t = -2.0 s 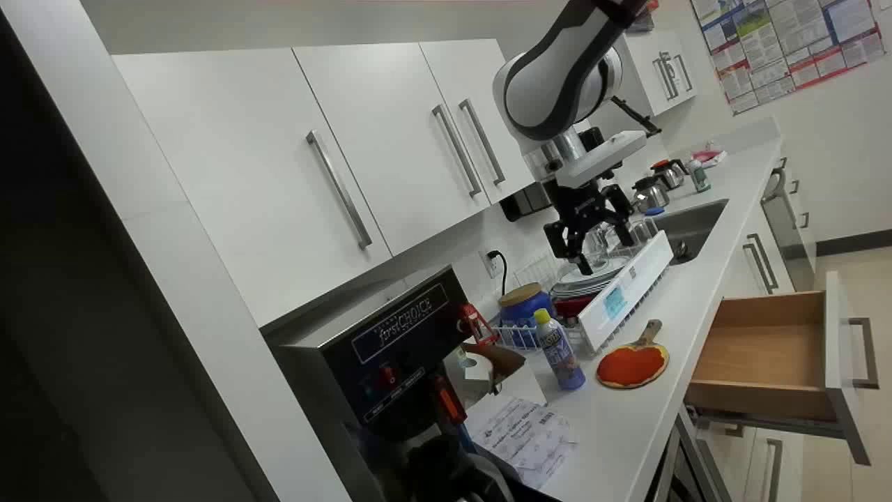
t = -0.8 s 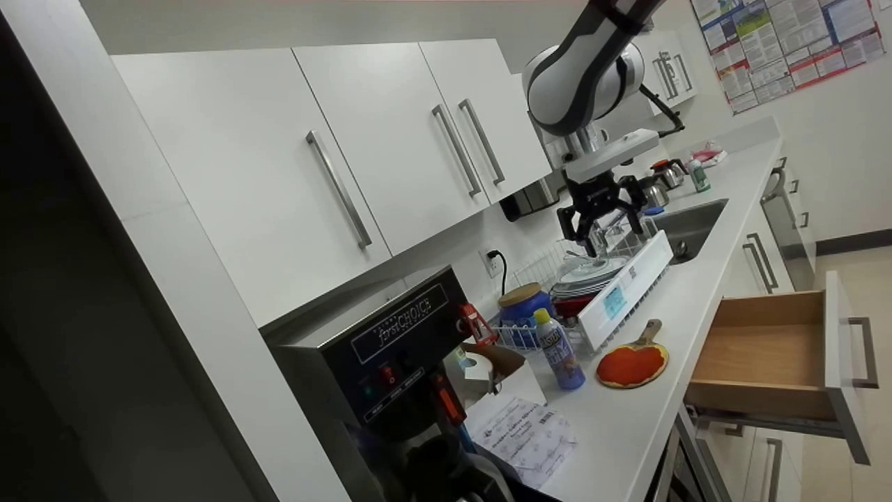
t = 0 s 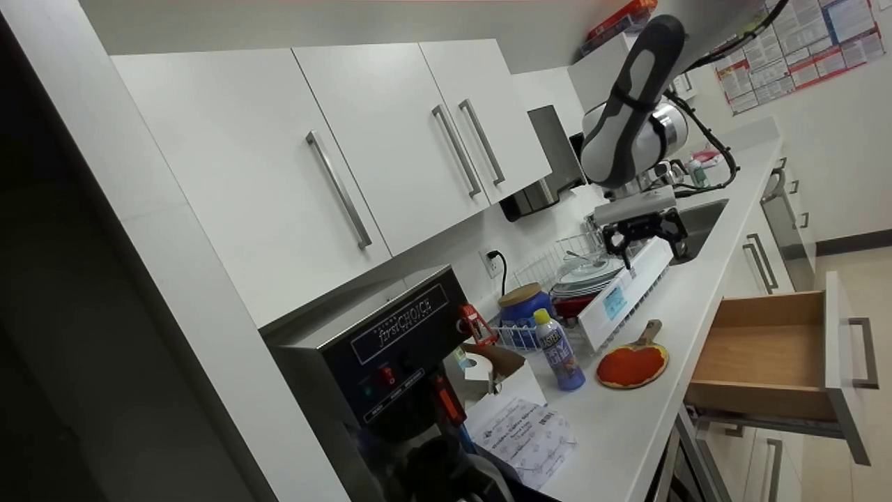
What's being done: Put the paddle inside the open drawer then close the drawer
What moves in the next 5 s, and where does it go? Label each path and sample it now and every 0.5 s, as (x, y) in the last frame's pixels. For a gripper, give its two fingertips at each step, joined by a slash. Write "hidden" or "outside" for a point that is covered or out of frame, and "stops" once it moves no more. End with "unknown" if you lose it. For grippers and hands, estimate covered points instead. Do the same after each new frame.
red table tennis paddle: (634, 360) (634, 360) (634, 360) (634, 360) (634, 360) (634, 360) (634, 360) (637, 356) (644, 347) (655, 332) (680, 319)
gripper: (674, 258)/(629, 267) (682, 283)/(640, 288) (680, 287)/(638, 291) (676, 306)/(637, 308) (673, 322)/(635, 322) (666, 330)/(630, 330) (664, 338)/(636, 338) (653, 336)/(641, 336) (660, 331)/(649, 332) (672, 312)/(660, 313) (698, 300)/(686, 302)

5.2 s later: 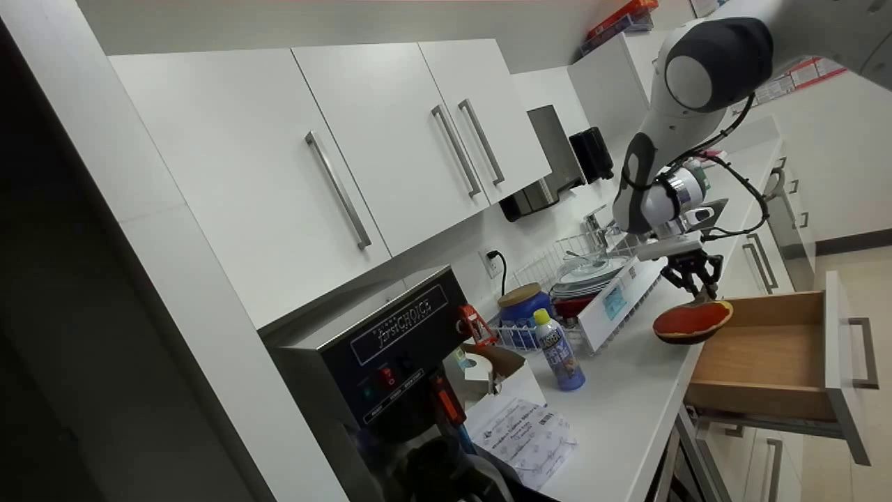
red table tennis paddle: (694, 315) (736, 315) (758, 337) (758, 349) (757, 360) (757, 370) stops
gripper: (712, 297)/(700, 299) (750, 295)/(737, 298) (770, 310)/(756, 312) (777, 333)/(763, 334) (769, 338)/(756, 338) (775, 340)/(750, 340) (775, 316)/(733, 317) (744, 279)/(701, 279) (773, 266)/(724, 263) (831, 284)/(775, 280) (832, 288)/(783, 284)

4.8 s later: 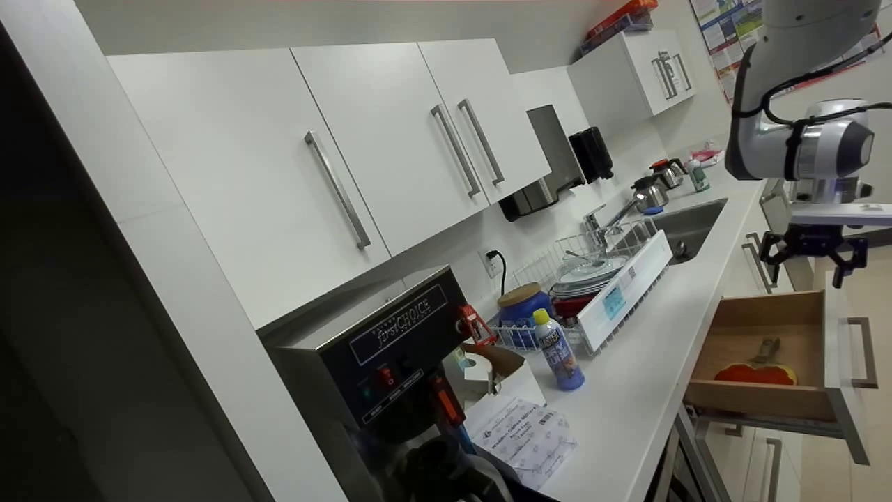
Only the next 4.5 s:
red table tennis paddle: (757, 370) (757, 370) (757, 370) (757, 370) (756, 370) (743, 369) (705, 368) (680, 367) hidden hidden
wooden drawer with white front: (775, 363) (775, 363) (775, 363) (775, 363) (774, 363) (757, 362) (715, 359) (673, 357) (656, 356) (654, 356)
gripper: (834, 286)/(777, 281) (839, 294)/(809, 290) (860, 308)/(860, 308) (875, 328)/(874, 328) (869, 341)/(869, 341) (838, 349)/(837, 349) (784, 354)/(783, 354) (737, 361)/(736, 361) (730, 363)/(730, 363) (739, 338)/(739, 338)

